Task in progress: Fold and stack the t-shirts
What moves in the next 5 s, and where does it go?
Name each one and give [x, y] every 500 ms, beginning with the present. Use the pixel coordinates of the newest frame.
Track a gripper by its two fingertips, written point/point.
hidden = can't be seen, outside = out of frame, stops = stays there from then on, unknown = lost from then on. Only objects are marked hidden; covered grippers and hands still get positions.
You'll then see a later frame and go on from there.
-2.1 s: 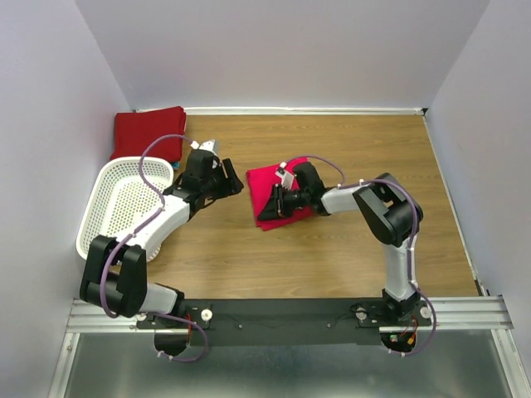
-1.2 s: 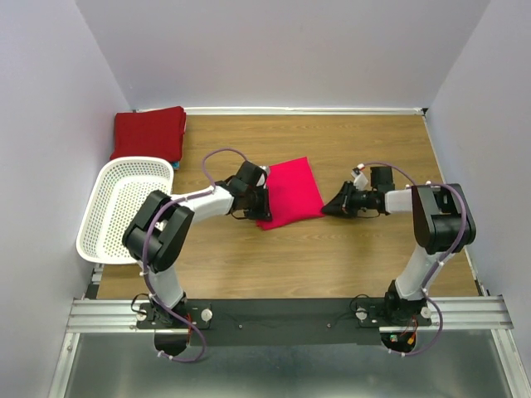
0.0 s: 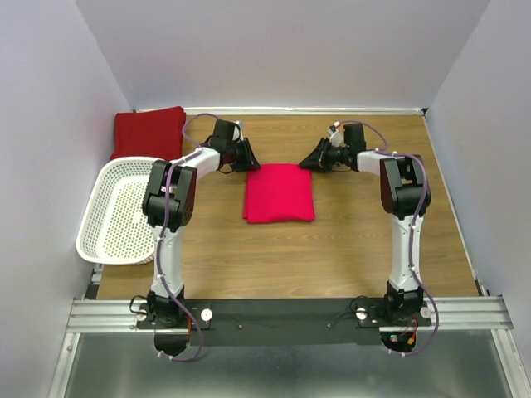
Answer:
folded bright pink t-shirt: [279, 193] [277, 192] [277, 192] [299, 187] [301, 186] [302, 186] [300, 187] [298, 187] [296, 187] [293, 188] [286, 184]
robot's left gripper: [253, 168]/[259, 166] [232, 162]/[252, 154] [191, 189]/[215, 180] [186, 197]/[211, 189] [188, 196]/[212, 188] [192, 196]/[216, 188] [217, 198]/[237, 187] [250, 199]/[266, 185] [269, 192]/[283, 178] [272, 192]/[279, 183] [271, 187]/[271, 187]
robot's right gripper: [299, 164]/[301, 166] [302, 155]/[308, 159] [244, 204]/[257, 199] [281, 206]/[295, 200] [267, 213]/[283, 205] [275, 213]/[284, 209] [279, 209]/[279, 209] [274, 206]/[274, 206] [272, 205]/[272, 205] [270, 204]/[270, 204] [263, 206]/[276, 201]

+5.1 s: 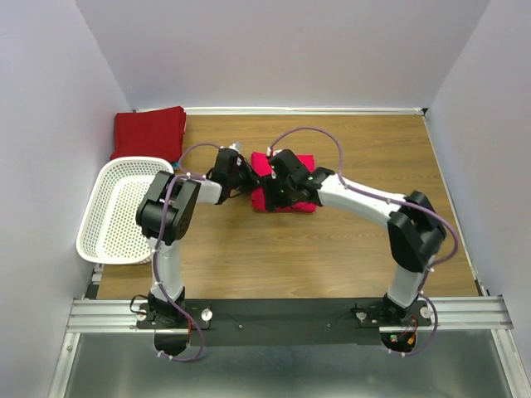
folded bright pink t-shirt: [284, 182] [246, 156] [202, 143] [187, 126] [182, 122] [177, 119] [172, 115] [167, 115] [159, 117] [153, 121] [149, 125]
robot's left gripper: [266, 182]/[266, 182] [225, 150]/[225, 150] [186, 130]/[187, 130] [178, 108]/[178, 108] [171, 104]/[171, 104] [161, 102]/[161, 102] [153, 100]/[153, 100] [144, 102]/[144, 102] [132, 107]/[132, 107] [128, 115]/[129, 115] [111, 117]/[137, 124]
robot's right gripper: [265, 207]/[281, 201] [286, 218]/[308, 211] [281, 225]/[303, 218] [276, 221]/[298, 216] [275, 219]/[298, 215] [275, 219]/[299, 215] [277, 221]/[301, 217] [277, 221]/[301, 217] [278, 222]/[302, 218] stops

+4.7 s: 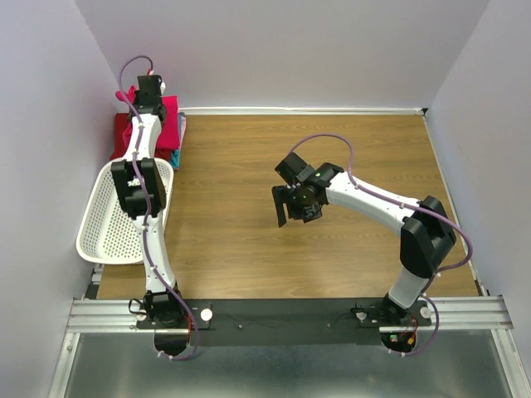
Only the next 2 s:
robot's left gripper: [126, 120]/[131, 122] [115, 111]/[142, 116] [141, 85]/[174, 84] [109, 148]/[148, 138] [72, 205]/[107, 183]
robot's right gripper: [279, 225]/[303, 221] [281, 222]/[306, 218] [319, 181]/[346, 185] [401, 150]/[434, 164] [437, 172]/[476, 186]

